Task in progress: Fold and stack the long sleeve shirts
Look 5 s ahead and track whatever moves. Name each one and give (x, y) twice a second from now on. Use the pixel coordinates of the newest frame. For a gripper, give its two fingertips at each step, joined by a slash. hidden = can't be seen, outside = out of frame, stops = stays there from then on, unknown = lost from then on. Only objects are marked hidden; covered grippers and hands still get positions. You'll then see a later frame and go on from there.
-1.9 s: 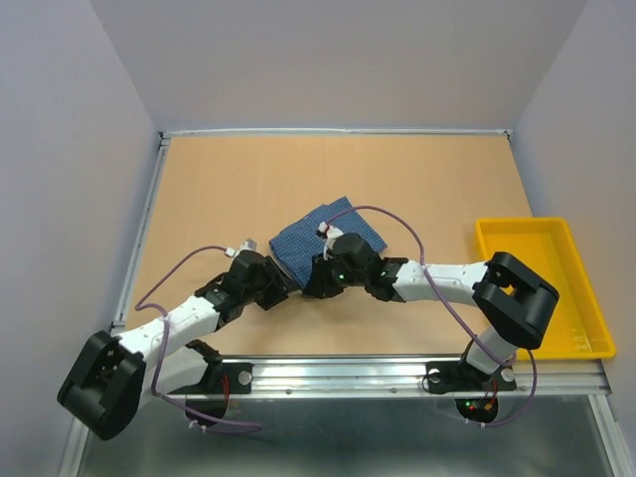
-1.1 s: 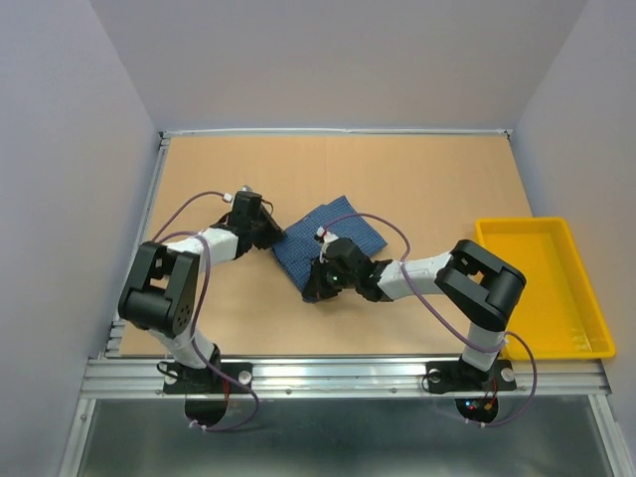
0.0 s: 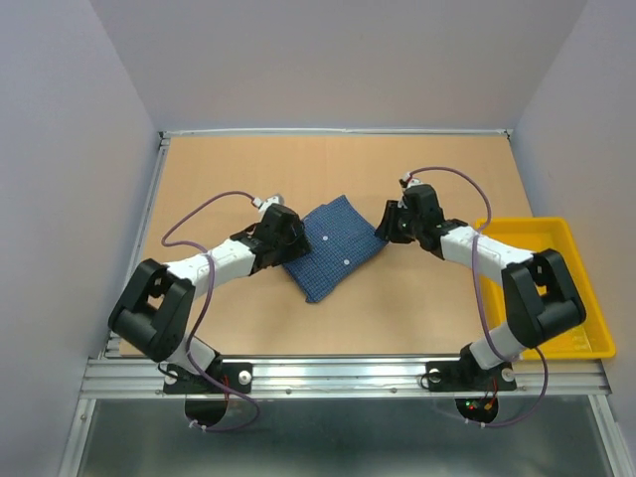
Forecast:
blue checked shirt: (331, 247) (313, 243) (311, 244) (309, 242) (308, 242) (307, 240) (307, 240) (308, 242) (312, 245) (319, 246) (361, 221)
robot's left gripper: (290, 255)/(309, 248) (266, 236)/(289, 228) (321, 228)/(350, 242) (336, 270)/(353, 294) (341, 275)/(346, 283) (332, 274)/(332, 274) (338, 272)/(338, 272) (340, 275)/(340, 275) (346, 274)/(346, 274) (350, 276)/(350, 276) (315, 214)/(347, 221)
robot's right gripper: (374, 233)/(383, 234) (346, 273)/(353, 273) (372, 233)/(397, 239) (402, 237)/(429, 250) (405, 235)/(431, 250) (405, 239)/(430, 255) (369, 231)/(384, 251) (344, 241)/(356, 261) (337, 247)/(345, 260) (341, 254)/(341, 254) (362, 215)/(362, 215)

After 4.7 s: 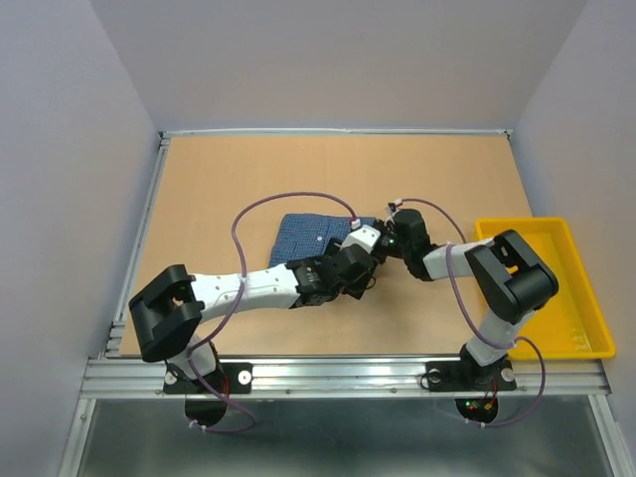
blue checked shirt: (322, 246) (387, 204) (419, 220) (385, 236) (360, 248) stops
robot's left gripper: (338, 266)/(361, 279) (282, 197)/(314, 198) (267, 225)/(298, 224) (243, 241)/(272, 233) (239, 252)/(264, 240) (279, 255)/(299, 245) (288, 253)/(305, 244) (302, 247)/(305, 246) (306, 246)/(306, 246) stops
robot's right gripper: (345, 249)/(345, 249) (393, 192)/(393, 192) (401, 209)/(401, 209) (341, 255)/(344, 251) (306, 268)/(326, 245) (353, 226)/(368, 221) (314, 236)/(326, 232) (310, 245)/(321, 241) (310, 247)/(320, 244) (316, 246)/(316, 246) (307, 240)/(307, 240)

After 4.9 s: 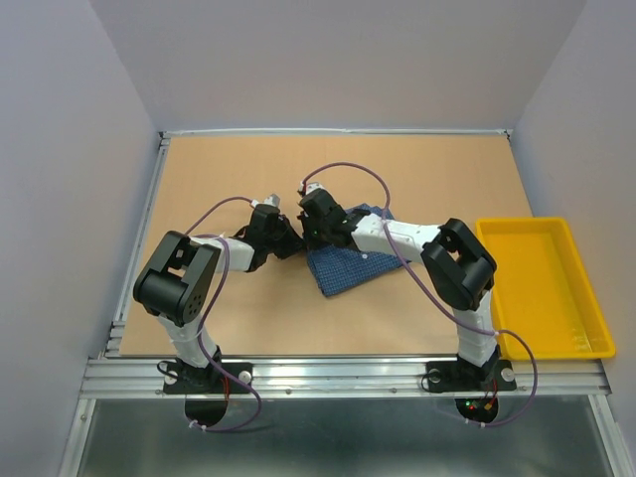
robot's left gripper: (308, 246)/(308, 246) (304, 248)/(304, 248) (278, 247)/(296, 236) (331, 224)/(341, 220) (306, 258)/(310, 255) (301, 258)/(304, 255) (285, 257)/(295, 249) (277, 255)/(296, 244) (293, 248)/(298, 246) stops
robot's right gripper: (309, 241)/(309, 241) (303, 244)/(307, 243) (317, 206)/(336, 202) (394, 207)/(409, 211) (377, 213)/(389, 217) (371, 239)/(378, 244) (378, 225)/(392, 232) (380, 256)/(397, 272) (368, 268)/(381, 288) (358, 263)/(367, 284) (362, 273)/(363, 275)

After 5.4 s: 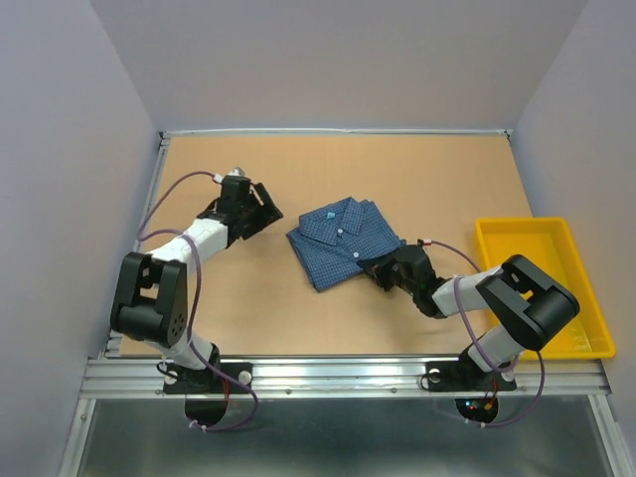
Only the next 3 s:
blue checked shirt: (344, 241) (394, 187) (447, 154) (466, 152) stops
robot's left gripper: (261, 227)/(281, 215) (187, 208)/(216, 192) (189, 215)/(217, 200) (188, 215)/(217, 200) (175, 193)/(207, 176) (98, 214)/(139, 192) (114, 235)/(153, 212)
robot's right gripper: (361, 261)/(361, 262) (405, 194)/(406, 195) (463, 169)/(464, 170) (478, 163)/(482, 183) (522, 117)/(538, 145) (556, 155)/(593, 181) (538, 205)/(578, 228)

